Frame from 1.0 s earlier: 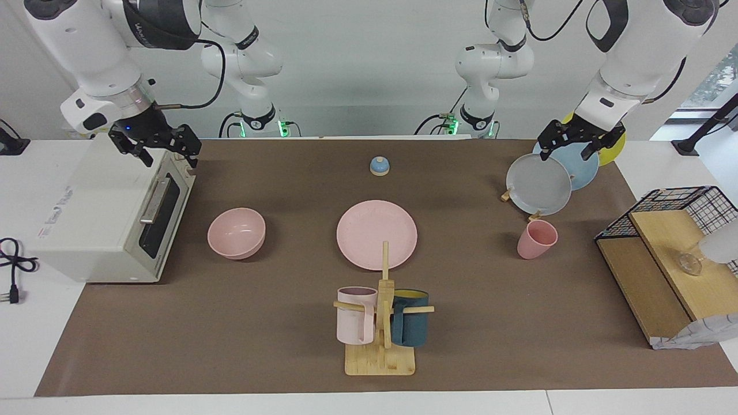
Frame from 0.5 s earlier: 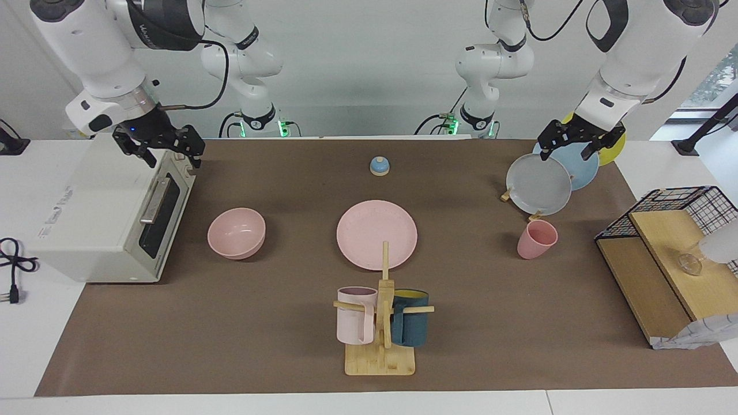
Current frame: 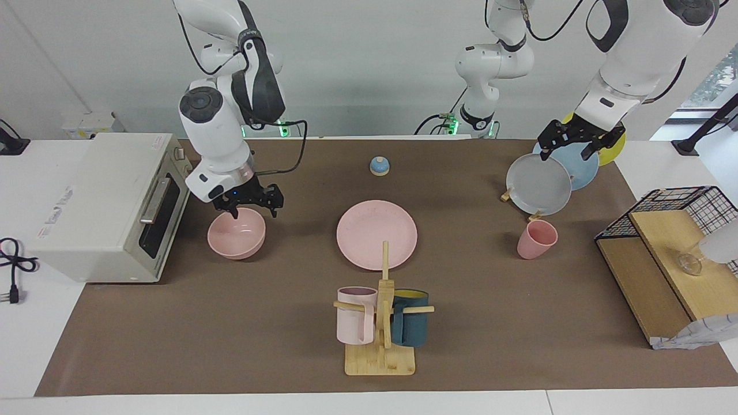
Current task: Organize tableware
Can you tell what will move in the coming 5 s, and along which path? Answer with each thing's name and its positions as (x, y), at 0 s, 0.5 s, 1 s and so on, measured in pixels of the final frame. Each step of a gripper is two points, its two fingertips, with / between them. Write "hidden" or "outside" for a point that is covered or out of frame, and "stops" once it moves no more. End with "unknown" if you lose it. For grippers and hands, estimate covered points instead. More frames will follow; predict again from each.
pink bowl: (236, 233) (236, 233) (236, 233) (237, 232) (278, 228) (342, 221) (374, 220) stops
pink cup: (536, 239) (536, 239) (536, 239) (536, 239) (536, 239) (536, 239) (536, 239) (536, 239) (539, 239) (509, 216) (454, 197)
robot's left gripper: (546, 158)/(584, 157) (544, 156)/(583, 156) (544, 156)/(583, 156) (544, 156)/(583, 156) (547, 169)/(585, 169) (521, 235)/(553, 232) (515, 238)/(546, 234) (516, 238)/(533, 236) (527, 239)/(529, 239) (523, 193)/(525, 193) (419, 190)/(421, 190)
robot's right gripper: (237, 216)/(273, 215) (244, 228)/(276, 228) (252, 230)/(275, 230) (259, 232)/(262, 232) (315, 218)/(317, 218) (394, 214)/(395, 214) (399, 226)/(400, 226) (397, 226)/(399, 226) (386, 227)/(412, 229) (300, 198)/(338, 201) (191, 172)/(234, 173)

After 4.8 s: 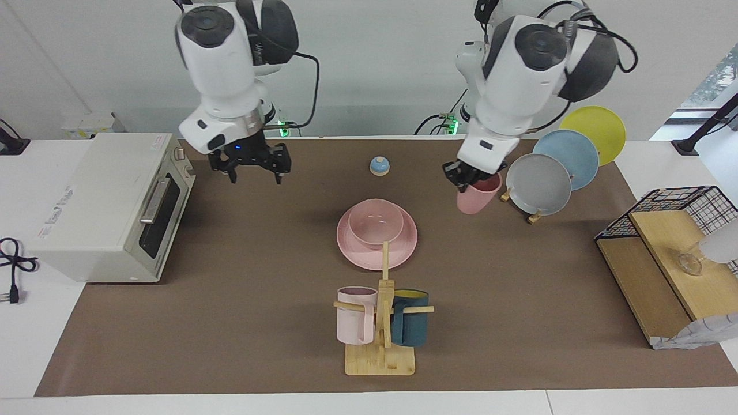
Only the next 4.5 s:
pink cup: (477, 194) (428, 200) (383, 207) (377, 215) stops
robot's left gripper: (460, 190)/(462, 190) (389, 197)/(391, 197) (365, 209)/(367, 208) (361, 218)/(362, 217) (361, 222)/(363, 222) (356, 227)/(373, 222) (397, 199)/(431, 188) (528, 158)/(565, 152) (542, 166)/(578, 163) (543, 157)/(580, 153)
robot's right gripper: (235, 180)/(276, 181) (171, 173)/(213, 174) (174, 170)/(214, 171) (168, 171)/(208, 172) (162, 174)/(202, 175) (159, 173)/(198, 175) (152, 170)/(193, 172) (150, 161)/(190, 162) stops

